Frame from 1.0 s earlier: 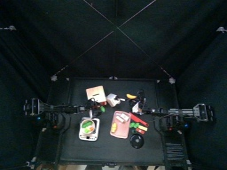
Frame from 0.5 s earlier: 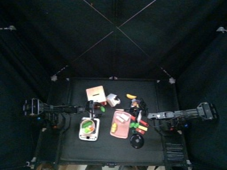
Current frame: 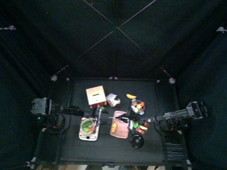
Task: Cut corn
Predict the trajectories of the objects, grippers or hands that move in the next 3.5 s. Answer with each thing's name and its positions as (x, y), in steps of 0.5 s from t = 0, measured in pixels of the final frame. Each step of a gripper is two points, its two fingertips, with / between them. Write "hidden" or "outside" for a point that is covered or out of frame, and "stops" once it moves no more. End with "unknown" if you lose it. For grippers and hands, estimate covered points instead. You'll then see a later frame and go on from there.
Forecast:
small toy knife: (115, 117) (114, 119) (113, 123) (114, 126) (115, 127) (116, 127) stops
robot's left gripper: (111, 115)/(109, 124) (110, 118)/(109, 121) (109, 122)/(108, 125) (110, 126)/(109, 128) (111, 128)/(110, 130) (112, 126)/(111, 129) stops
robot's right gripper: (119, 121)/(120, 118) (119, 122)/(120, 119) (119, 128)/(119, 126) (119, 129)/(119, 127) (120, 130)/(120, 127) stops

